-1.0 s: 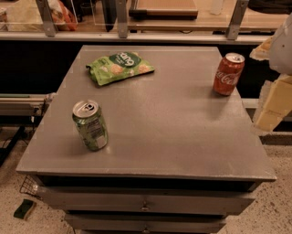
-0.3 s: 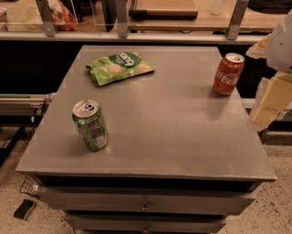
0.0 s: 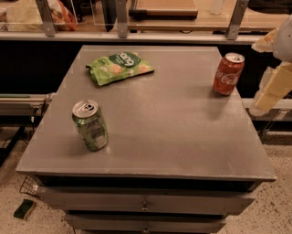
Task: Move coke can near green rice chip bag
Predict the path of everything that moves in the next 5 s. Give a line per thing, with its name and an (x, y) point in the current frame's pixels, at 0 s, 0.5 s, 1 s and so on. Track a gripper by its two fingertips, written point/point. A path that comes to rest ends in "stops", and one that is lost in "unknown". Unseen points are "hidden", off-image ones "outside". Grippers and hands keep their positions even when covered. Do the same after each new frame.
red coke can: (229, 74) (229, 74) (229, 74) (229, 74) (229, 74) (228, 74) (228, 74) (231, 68) (234, 62) (224, 64) (194, 61)
white robot gripper with yellow fingers: (255, 112)/(253, 47) (256, 92)/(260, 42) (254, 83)/(265, 43) (251, 77)/(268, 42) (240, 85)/(258, 52) (227, 93)/(245, 62) (214, 89)/(232, 61) (218, 78)/(230, 58) (221, 67)/(229, 54) (212, 69)/(219, 56) (182, 65)/(189, 53)

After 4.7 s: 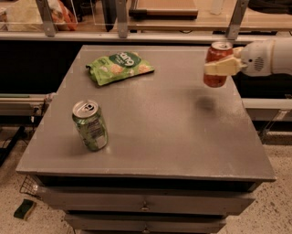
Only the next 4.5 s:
red coke can: (218, 64) (182, 59) (162, 57) (154, 58) (154, 61) (155, 60) stops
white robot gripper with yellow fingers: (206, 69)/(213, 57) (170, 63)/(176, 51) (150, 61)/(156, 50) (142, 63)/(148, 51) (141, 66)/(148, 53) (143, 65)/(149, 53) (141, 70)/(153, 51) (141, 75)/(159, 49) (148, 75)/(166, 47) (165, 72)/(185, 44)

